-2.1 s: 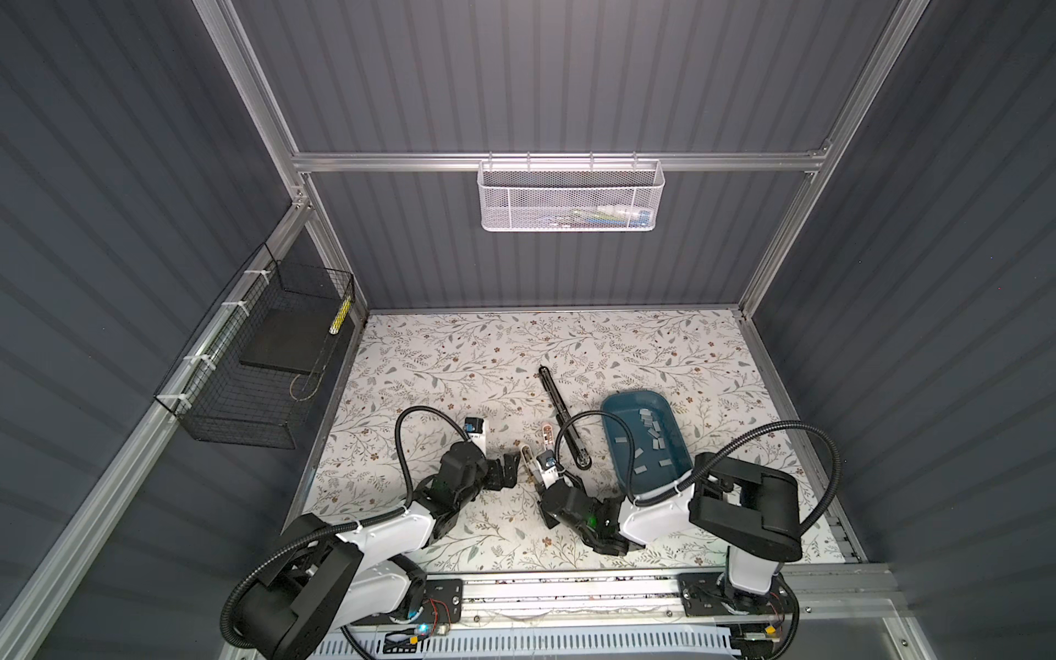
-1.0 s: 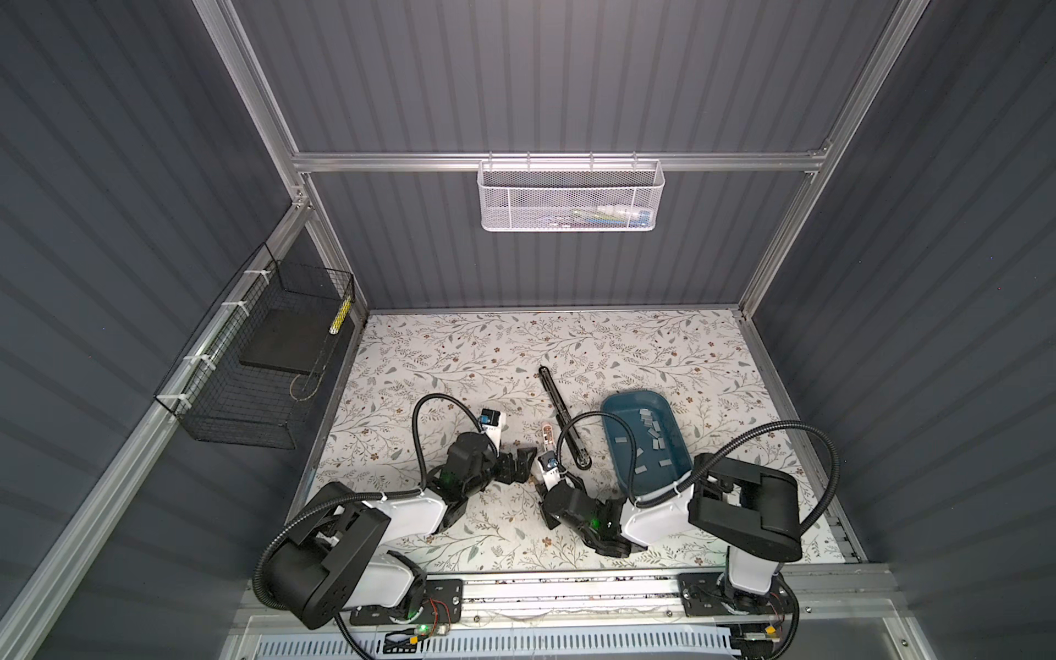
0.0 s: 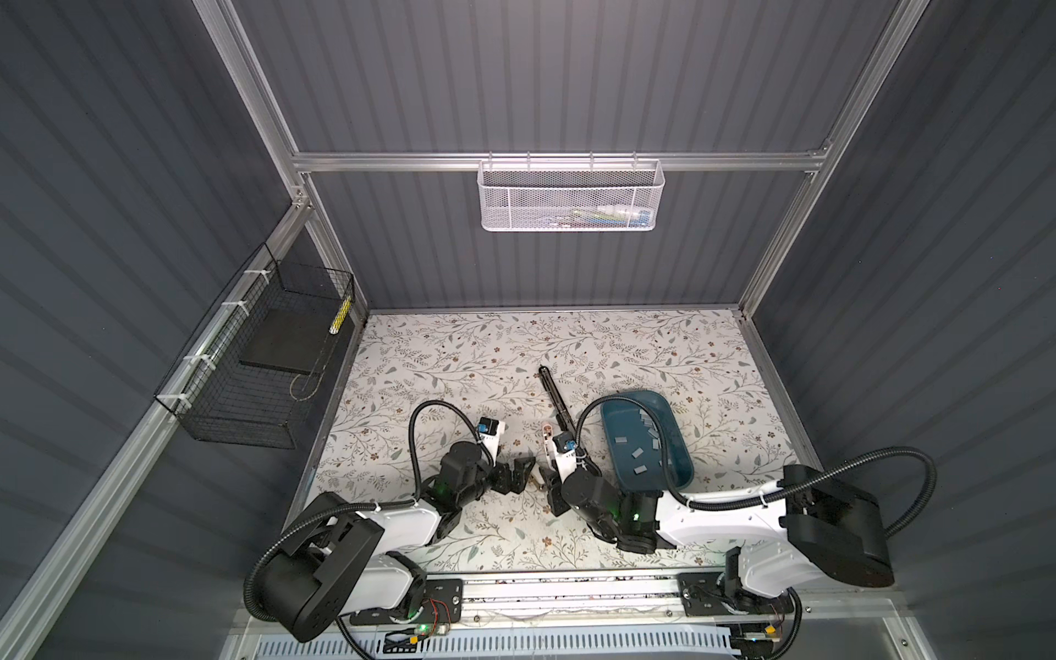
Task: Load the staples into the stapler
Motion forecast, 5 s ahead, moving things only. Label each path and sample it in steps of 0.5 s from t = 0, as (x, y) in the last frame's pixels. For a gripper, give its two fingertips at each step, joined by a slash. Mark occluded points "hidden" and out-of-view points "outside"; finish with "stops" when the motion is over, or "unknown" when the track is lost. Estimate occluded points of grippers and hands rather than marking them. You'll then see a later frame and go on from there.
robot's left gripper: (502, 449)/(534, 460) (508, 450)/(534, 460) (510, 455)/(534, 465) (515, 465)/(535, 474) (521, 465)/(538, 473) (522, 465)/(538, 473) (522, 466)/(537, 473) (520, 463)/(537, 470) (496, 450)/(522, 459) (479, 452)/(515, 455) (470, 451)/(508, 450)
robot's right gripper: (539, 469)/(551, 462) (540, 470)/(550, 466) (541, 473)/(551, 468) (539, 475)/(551, 471) (538, 477)/(551, 472) (538, 476)/(547, 473) (538, 477)/(544, 475) (542, 481)/(556, 475) (559, 478)/(573, 473) (552, 485)/(564, 480) (536, 484)/(548, 479)

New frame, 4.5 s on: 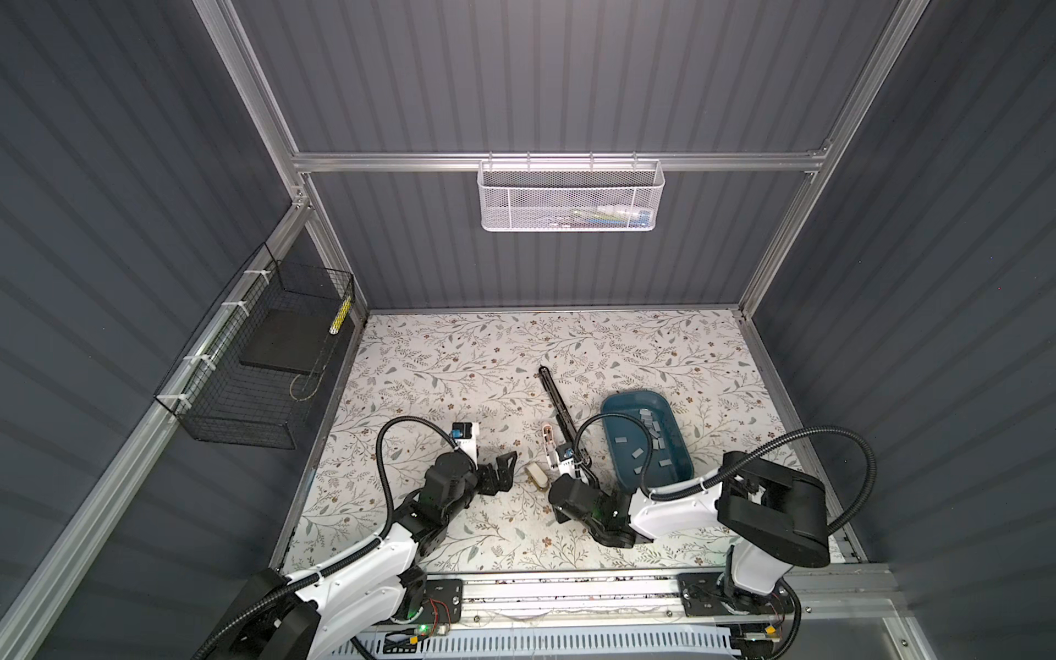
beige mini stapler: (536, 475) (530, 470) (524, 464) (520, 453) (515, 445) (512, 442) stops
robot's right gripper: (552, 485)/(564, 480) (536, 484)/(548, 479) (522, 479)/(533, 474) (512, 461)/(524, 457) (510, 450)/(523, 446) (517, 446)/(530, 443) (516, 444)/(530, 440) (516, 445)/(531, 441) (549, 462)/(567, 456) stops

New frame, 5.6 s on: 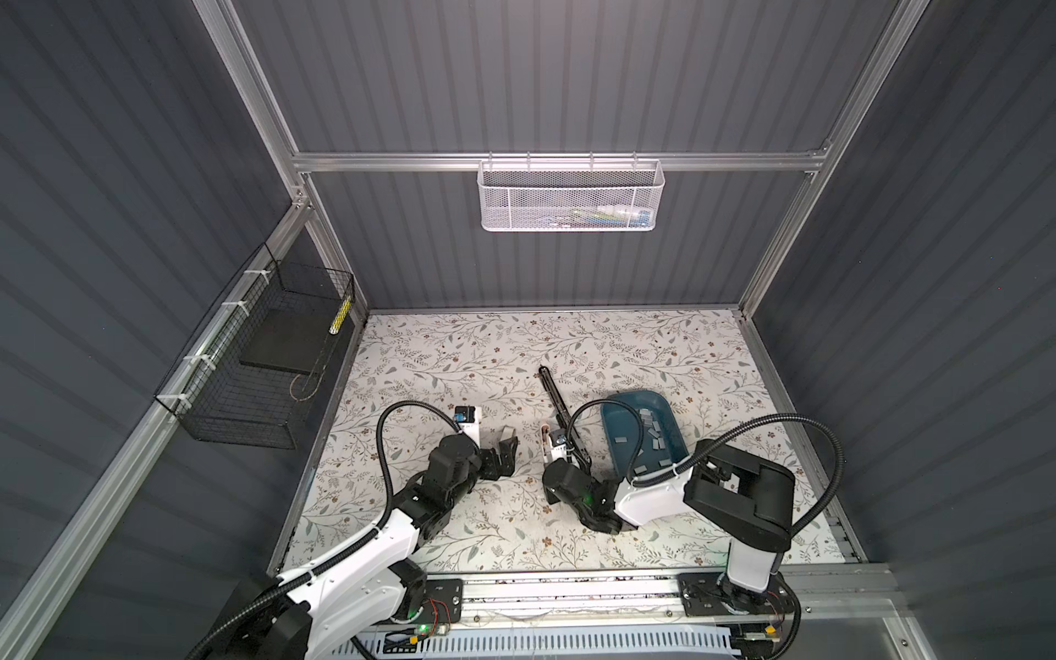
pink mini stapler: (548, 447) (538, 456) (533, 460) (534, 460) (533, 460) (534, 464) (536, 468) stops
robot's left gripper: (478, 438)/(516, 440) (482, 440)/(519, 443) (481, 441)/(519, 445) (488, 439)/(525, 446) (479, 439)/(517, 443) (493, 435)/(530, 444) (494, 441)/(530, 455) (497, 441)/(531, 456) (498, 441)/(529, 455) (501, 444)/(528, 457) (505, 452)/(528, 465)
robot's right gripper: (545, 467)/(555, 463) (537, 480)/(546, 474) (534, 484)/(543, 478) (533, 484)/(542, 478) (533, 485)/(542, 478) (531, 484)/(540, 478) (531, 485)/(542, 477) (532, 479)/(549, 467) (531, 465)/(539, 460) stops

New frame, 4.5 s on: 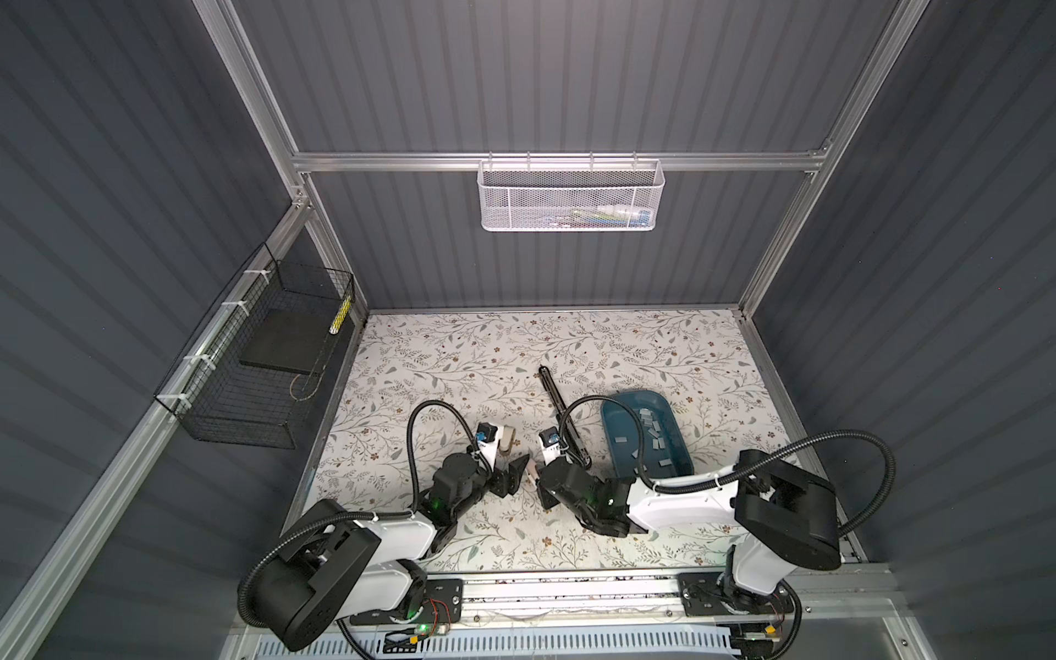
robot's left gripper: (501, 444)/(528, 457) (505, 452)/(528, 465) (509, 452)/(531, 466) (509, 451)/(532, 465) (509, 449)/(531, 463) (505, 446)/(528, 459) (503, 451)/(526, 464) (501, 445)/(527, 459) (499, 447)/(525, 460) (489, 444)/(518, 454) (477, 441)/(512, 447)
robot's right gripper: (535, 468)/(544, 463) (537, 470)/(545, 466) (534, 472)/(543, 468) (533, 473)/(541, 468) (531, 472)/(539, 468) (530, 471)/(537, 468) (533, 470)/(541, 468) (545, 471)/(561, 465) (546, 497)/(562, 487) (531, 484)/(547, 476) (530, 459)/(542, 456)

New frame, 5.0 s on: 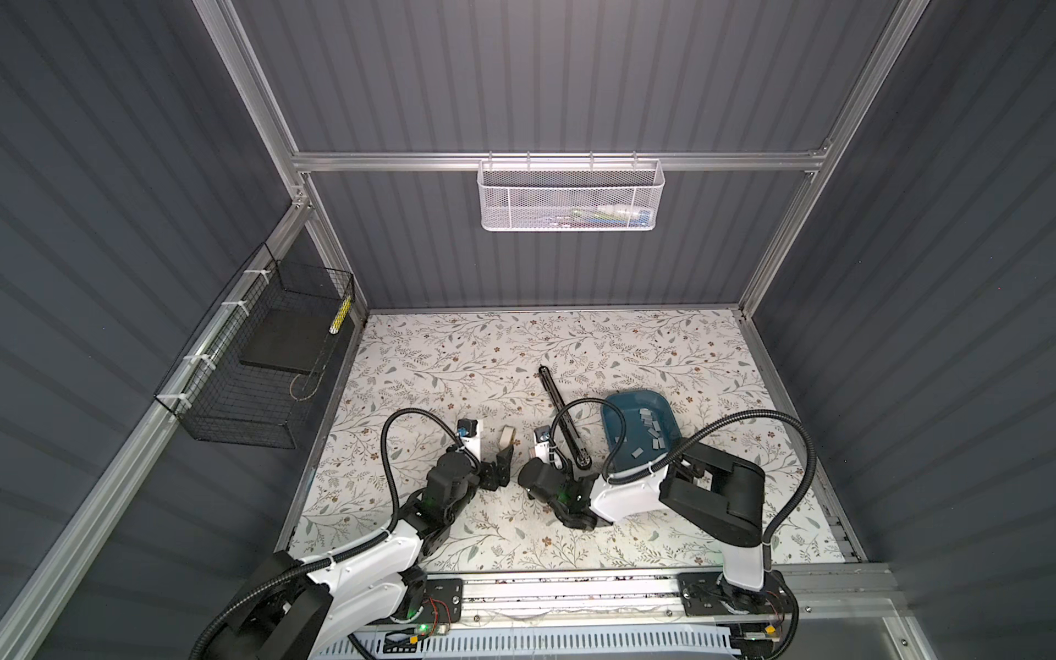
pink mini stapler: (533, 467) (530, 454) (528, 442) stops
robot's left gripper: (478, 441)/(512, 448) (471, 437)/(508, 442) (469, 432)/(509, 436) (472, 429)/(512, 432) (481, 415)/(520, 418) (493, 411)/(531, 414) (494, 407)/(533, 404) (509, 404)/(547, 401) (528, 414)/(563, 409) (543, 405)/(575, 394) (548, 393)/(577, 378)
robot's right gripper: (530, 461)/(542, 458) (522, 440)/(533, 439) (523, 447)/(541, 444) (564, 462)/(586, 456) (576, 464)/(607, 458) (566, 459)/(588, 452) (568, 449)/(585, 445) (572, 449)/(579, 447) stops

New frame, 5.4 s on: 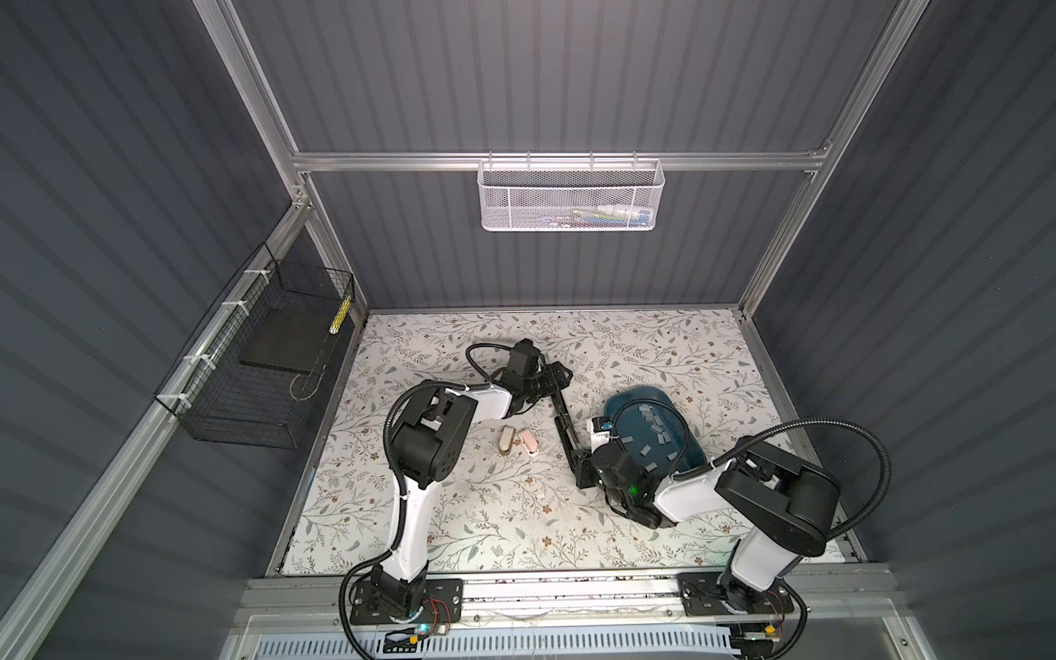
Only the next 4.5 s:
robot's left gripper: (551, 385)/(572, 374) (557, 393)/(570, 389) (569, 393)/(584, 395) (565, 406)/(586, 416) (561, 408)/(585, 425) (562, 417)/(585, 440) (553, 394)/(581, 410) (549, 401)/(579, 410) stops
robot's right gripper: (572, 454)/(577, 453) (572, 459)/(578, 457) (573, 462)/(579, 460) (576, 468)/(586, 464) (578, 472)/(590, 467) (578, 474)/(589, 469) (580, 446)/(592, 442) (588, 424)/(598, 422) stops

